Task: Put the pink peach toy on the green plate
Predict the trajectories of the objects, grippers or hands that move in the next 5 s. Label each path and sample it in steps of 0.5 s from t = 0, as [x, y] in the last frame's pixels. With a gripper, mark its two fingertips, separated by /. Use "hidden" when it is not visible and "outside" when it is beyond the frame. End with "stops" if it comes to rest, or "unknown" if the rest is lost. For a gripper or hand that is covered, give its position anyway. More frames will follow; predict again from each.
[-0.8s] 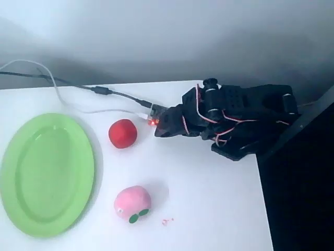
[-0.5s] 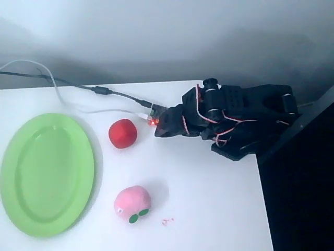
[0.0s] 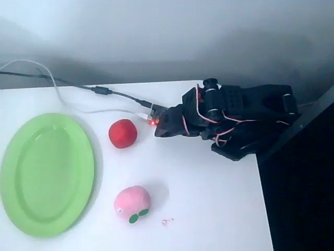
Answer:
pink peach toy: [133, 203] [133, 203] [133, 203] [133, 203] [133, 203] [133, 203] [130, 204] [119, 205] [115, 206] [119, 210] [119, 217]
gripper: [150, 136]/[150, 136] [150, 136]/[150, 136] [150, 135]/[150, 135] [142, 134]/[142, 134] [118, 127]/[130, 131] [114, 202]/[147, 201] [103, 240]/[139, 231] [104, 247]/[128, 237] [103, 246]/[114, 241] [96, 248]/[132, 238] outside/[113, 243]

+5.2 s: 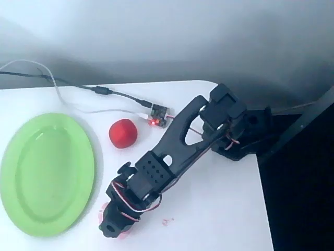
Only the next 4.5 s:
pink peach toy: [117, 220] [86, 188] [55, 156] [55, 168] stops
gripper: outside/[104, 243] [83, 242]/[89, 240] [5, 146]/[11, 146] [13, 175]/[24, 175] [6, 173]/[54, 174] [12, 152]/[38, 156] [109, 168]/[109, 168] [115, 130]/[115, 130] [133, 132]/[133, 132] [150, 142]/[150, 142]

